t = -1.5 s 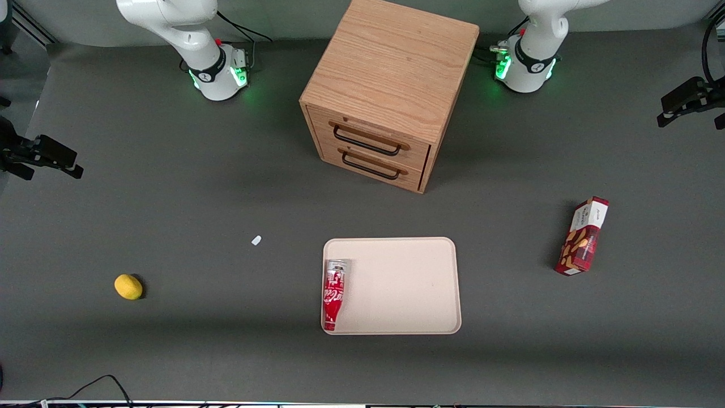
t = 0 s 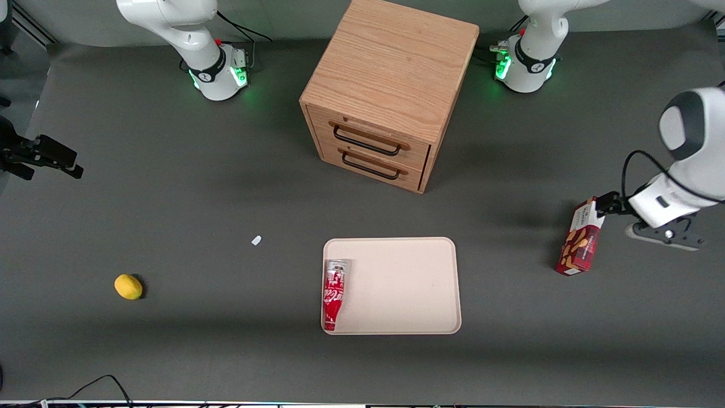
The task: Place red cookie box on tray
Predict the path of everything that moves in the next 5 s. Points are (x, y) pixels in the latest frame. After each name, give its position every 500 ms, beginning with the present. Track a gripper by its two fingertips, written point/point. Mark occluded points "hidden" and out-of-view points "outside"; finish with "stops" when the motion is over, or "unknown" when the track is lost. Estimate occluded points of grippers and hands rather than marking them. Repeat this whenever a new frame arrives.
red cookie box: (582, 236) (582, 236) (582, 236) (582, 236) (590, 238) (602, 234) (622, 218) (555, 219) (474, 254) (452, 267) (451, 269)
gripper: (598, 216)/(638, 224) (571, 224)/(605, 233) (571, 226)/(604, 235) (574, 232)/(589, 236) (580, 235)/(585, 237) (604, 233)/(609, 234) (617, 215)/(623, 216) (551, 217)/(557, 217) (468, 253)/(473, 253) (449, 267)/(454, 267) (445, 269)/(450, 269)

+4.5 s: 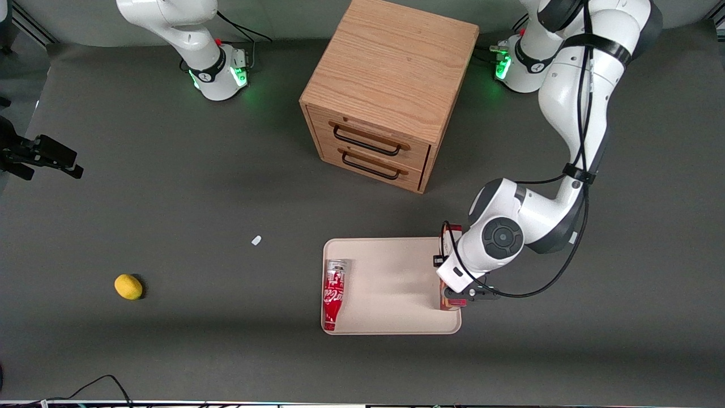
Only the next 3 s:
gripper: (449, 267)/(454, 267) (446, 269)/(450, 269) (437, 272)/(465, 271) (435, 273)/(467, 273) (449, 274)/(485, 272) (524, 240)/(565, 234) (621, 186)/(670, 182)

